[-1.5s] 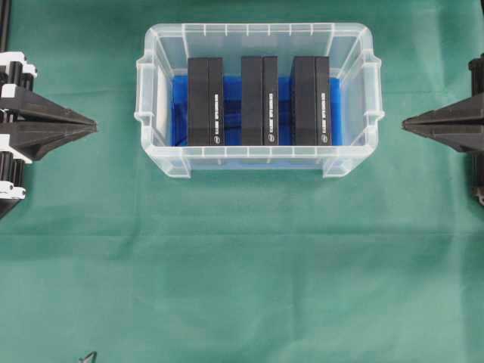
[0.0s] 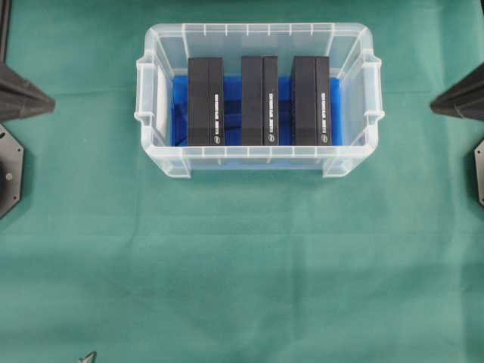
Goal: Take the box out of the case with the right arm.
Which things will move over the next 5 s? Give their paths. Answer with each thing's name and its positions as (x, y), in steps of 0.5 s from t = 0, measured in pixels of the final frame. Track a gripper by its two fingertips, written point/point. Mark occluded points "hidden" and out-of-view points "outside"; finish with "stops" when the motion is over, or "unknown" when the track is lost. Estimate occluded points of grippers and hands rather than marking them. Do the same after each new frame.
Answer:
robot's left gripper: (51, 111)/(50, 119) (11, 151)/(11, 158) (14, 152)/(13, 159) (14, 153)/(14, 159) (12, 152)/(12, 159) (12, 152)/(12, 159) (12, 152)/(12, 159) (12, 152)/(11, 159) (13, 152)/(12, 159) (14, 152)/(13, 159) (9, 152)/(8, 159)
robot's right gripper: (438, 116)/(438, 113) outside outside outside (482, 100)/outside (480, 59)/(482, 59) (455, 62)/outside (444, 65)/outside (444, 62)/outside (381, 58)/(444, 58) (269, 62)/(331, 59)

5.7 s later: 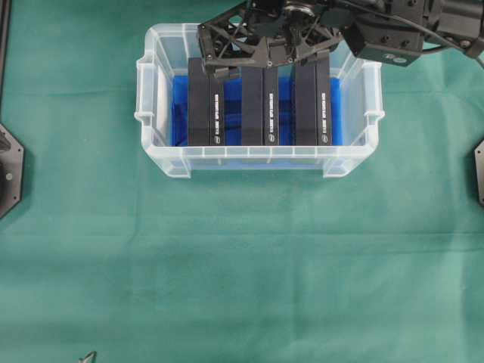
black box with white lettering: (259, 106) (259, 106) (259, 106) (259, 106) (259, 106) (259, 106) (259, 106) (259, 106) (260, 106) (260, 104) (262, 91)
robot's right gripper: (225, 64)/(286, 61) (225, 64)/(286, 61) (225, 64)/(286, 61) (225, 66)/(286, 62) (225, 66)/(286, 62) (234, 81)/(291, 76) (233, 99)/(285, 94) (231, 108)/(281, 105) (232, 116)/(279, 115) (240, 114)/(276, 114) (239, 92)/(278, 91)

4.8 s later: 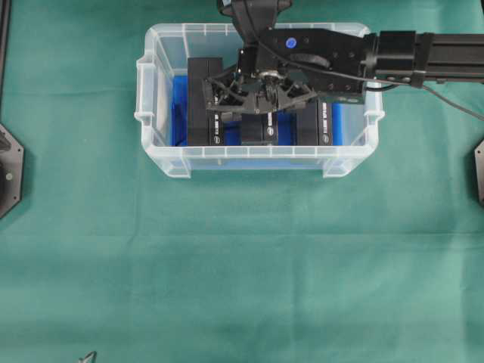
black box with white lettering: (259, 101) (265, 76) (271, 58) (276, 56) (279, 53) (279, 51) (279, 52) (278, 55) (280, 98) (283, 171) (285, 231)
robot's right gripper: (237, 107)/(275, 107) (238, 63)/(282, 62) (244, 38)/(294, 38) (246, 38)/(296, 37) (252, 36)/(302, 35) (253, 33)/(302, 33) (252, 33)/(302, 33) (252, 33)/(302, 33) (242, 89)/(293, 87) (263, 209)/(315, 205) (266, 222)/(319, 219)

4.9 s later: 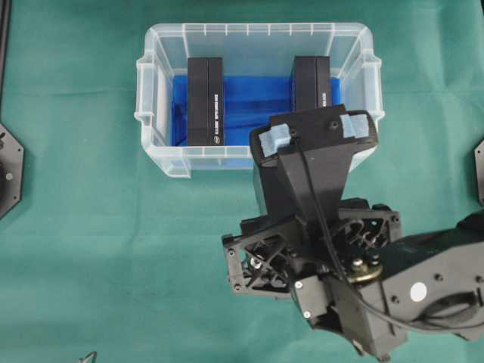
black box with white lettering: (286, 231) (282, 235) (278, 240) (275, 244) (273, 244) stops
robot's right gripper: (267, 225)/(320, 221) (256, 219)/(307, 217) (250, 227)/(295, 228) (257, 240)/(295, 243) (255, 241)/(292, 244) (244, 239)/(295, 244) (243, 211)/(305, 216) (251, 200)/(316, 204) (321, 205)/(389, 211) (382, 209)/(447, 210) (382, 130)/(445, 128)

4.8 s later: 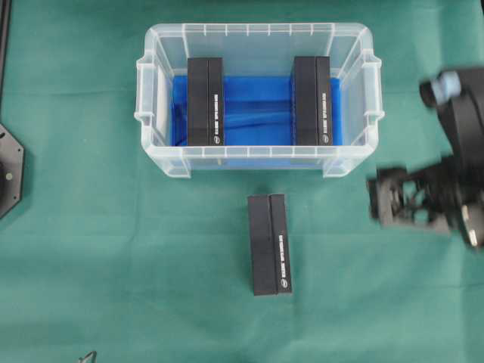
robot's right gripper: (383, 179)/(448, 179) (393, 74)/(455, 72) (394, 52)/(455, 51) (392, 55)/(452, 54) (298, 54)/(358, 53) (192, 66)/(252, 63) (166, 75)/(226, 72) (163, 74)/(226, 72) (160, 72)/(222, 72) (160, 67)/(222, 68) (160, 66)/(222, 67)

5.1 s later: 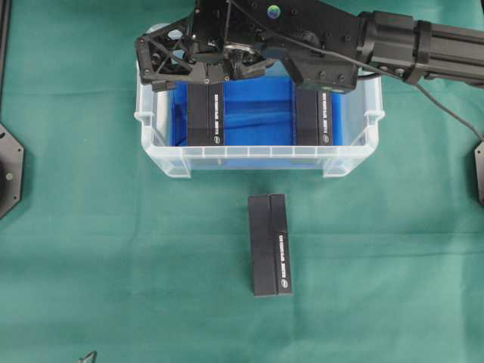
black box with white lettering: (206, 107) (206, 107) (206, 107) (206, 107) (206, 107) (207, 106) (209, 104) (210, 91) (210, 72) (211, 61) (211, 61)
robot's right gripper: (160, 66)/(223, 67) (160, 69)/(222, 70) (172, 83)/(229, 82) (177, 101)/(230, 99) (179, 109)/(230, 108) (184, 112)/(223, 114) (187, 108)/(225, 110) (187, 84)/(227, 86) (181, 46)/(227, 49) (180, 39)/(228, 43) (180, 40)/(227, 43)

